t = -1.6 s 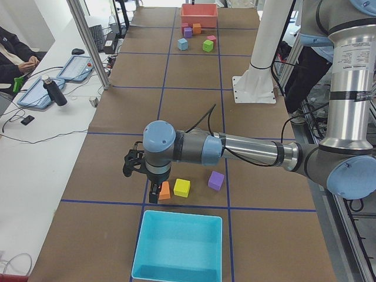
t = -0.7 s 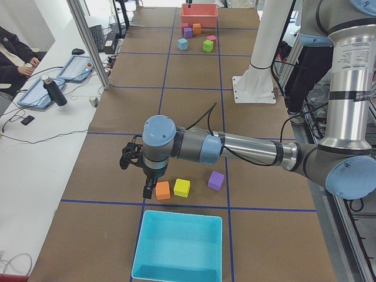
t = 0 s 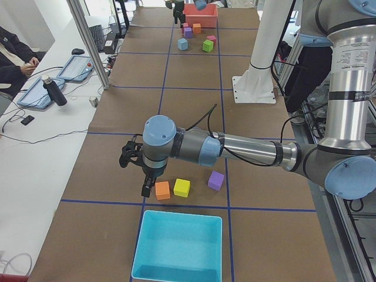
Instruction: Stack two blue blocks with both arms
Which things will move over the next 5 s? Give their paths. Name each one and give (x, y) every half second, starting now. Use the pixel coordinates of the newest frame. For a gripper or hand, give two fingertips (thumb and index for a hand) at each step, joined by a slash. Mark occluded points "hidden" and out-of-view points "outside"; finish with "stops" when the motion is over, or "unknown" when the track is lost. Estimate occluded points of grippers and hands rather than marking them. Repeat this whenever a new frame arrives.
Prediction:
light blue block: (183, 44) (183, 44) (183, 44) (183, 44) (183, 44) (183, 50) (183, 57) (183, 65) (182, 75) (183, 78) (184, 81)
hand on the left: (32, 65)/(36, 68) (32, 65)/(36, 68) (32, 65)/(36, 68) (31, 60)/(35, 63) (30, 52)/(34, 54) (33, 49)/(37, 52) (35, 57)/(38, 59) (36, 62)/(39, 65) (36, 62)/(39, 65) outside outside
hand on the right: (34, 62)/(38, 65) (34, 62)/(38, 65) (34, 62)/(38, 65) (34, 62)/(38, 65) (34, 62)/(38, 65) (41, 58)/(46, 60) (53, 52)/(58, 53) (60, 45)/(65, 43) (55, 32)/(58, 29) (58, 40)/(62, 37) (62, 47)/(66, 45)
robot's right gripper: (183, 28)/(177, 24) (185, 38)/(179, 33) (186, 41)/(180, 36) (186, 44)/(181, 39) (187, 47)/(182, 42) (186, 45)/(182, 42) (183, 54)/(182, 51) (185, 68)/(185, 63) (183, 78)/(183, 73) (184, 83)/(184, 78) (184, 85)/(184, 80)

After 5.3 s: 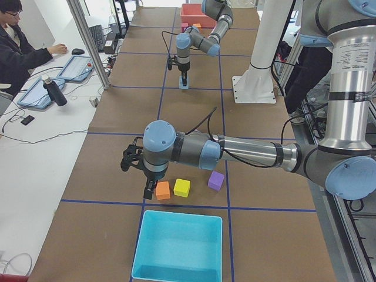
hand on the left: outside outside outside outside outside (31, 63)/(34, 67) (28, 71)/(29, 76) (25, 78)/(24, 84) (25, 77)/(25, 83) (32, 63)/(35, 67) outside
hand on the right: (63, 51)/(68, 50) (65, 46)/(70, 46) (60, 36)/(63, 33) (53, 38)/(56, 37) (45, 43)/(48, 44) (37, 47)/(41, 50) (36, 46)/(39, 50) (35, 45)/(38, 49) (35, 45)/(37, 49) outside (44, 57)/(47, 59)
robot's left gripper: (150, 195)/(157, 173) (150, 195)/(157, 174) (149, 194)/(156, 173) (145, 180)/(154, 161) (141, 155)/(151, 140) (147, 146)/(155, 132) (156, 142)/(162, 129) (166, 141)/(172, 129) (171, 142)/(176, 130) (175, 144)/(180, 132) (177, 144)/(180, 136)
robot's right gripper: (185, 86)/(185, 80) (185, 86)/(185, 80) (180, 80)/(180, 71) (170, 60)/(170, 52) (170, 37)/(169, 31) (180, 16)/(178, 10) (191, 5)/outside stops

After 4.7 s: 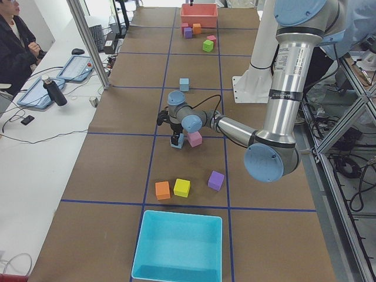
light blue block: (177, 141) (175, 130) (174, 120) (180, 95) (182, 85) (183, 80) stops
hand on the right: (37, 61)/(39, 64) (50, 54)/(54, 55) (64, 46)/(69, 45) (66, 45)/(71, 43) (66, 45)/(71, 43) (66, 45)/(71, 44) (66, 46)/(71, 45) (64, 39)/(67, 43) (64, 42)/(68, 45) (64, 46)/(70, 47) (65, 47)/(71, 47)
robot's left gripper: (176, 145)/(181, 134) (177, 143)/(180, 135) (174, 126)/(176, 118) (180, 98)/(180, 91) (184, 84)/(183, 78) (184, 80)/(184, 74) (184, 79)/(184, 74) (184, 80)/(184, 75) (184, 80)/(184, 74) (184, 76)/(185, 68) (175, 78)/(178, 68)

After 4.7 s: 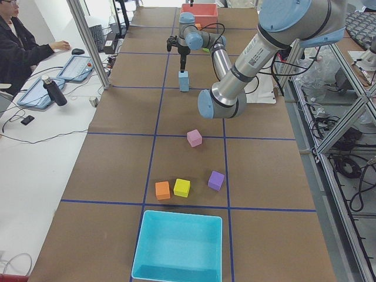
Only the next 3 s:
robot's left gripper: (182, 73)/(183, 64) (166, 91)/(170, 81) (147, 132)/(157, 119) (139, 188)/(150, 170) (141, 196)/(153, 177) stops

